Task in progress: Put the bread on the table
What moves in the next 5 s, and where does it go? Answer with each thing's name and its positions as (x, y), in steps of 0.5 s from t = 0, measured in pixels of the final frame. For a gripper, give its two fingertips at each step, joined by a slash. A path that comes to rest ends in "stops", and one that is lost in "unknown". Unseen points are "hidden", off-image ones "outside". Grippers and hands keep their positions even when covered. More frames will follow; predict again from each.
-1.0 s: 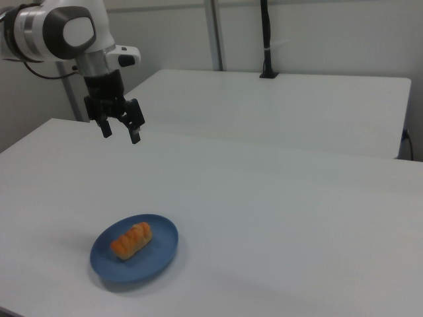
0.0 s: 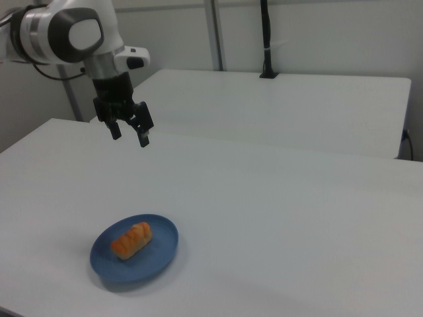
golden bread roll: (132, 240) (132, 240) (132, 241) (132, 241) (133, 241) (137, 220) (143, 191) (149, 161) (163, 162) (178, 170) (187, 180)
black robot gripper: (118, 138)/(145, 145) (116, 186)/(143, 196) (118, 214)/(141, 224) (123, 225)/(138, 232) (128, 236)/(135, 241) (133, 219)/(139, 223) (140, 189)/(145, 193) (146, 160)/(151, 163) (160, 161)/(165, 164) (176, 169)/(180, 172) (181, 179)/(189, 182)

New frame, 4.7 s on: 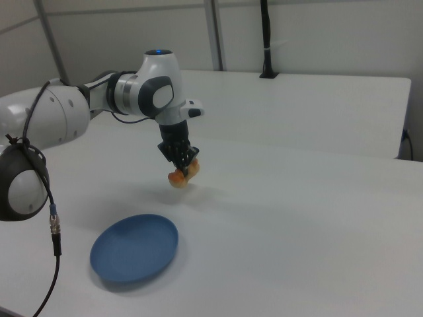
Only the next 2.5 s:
golden bread roll: (184, 173) (190, 184) (192, 187) stops
black robot gripper: (182, 172)/(186, 175) (181, 183)/(192, 186) (177, 183)/(195, 188) (173, 180)/(196, 187) (169, 159)/(195, 166) (167, 145)/(194, 153)

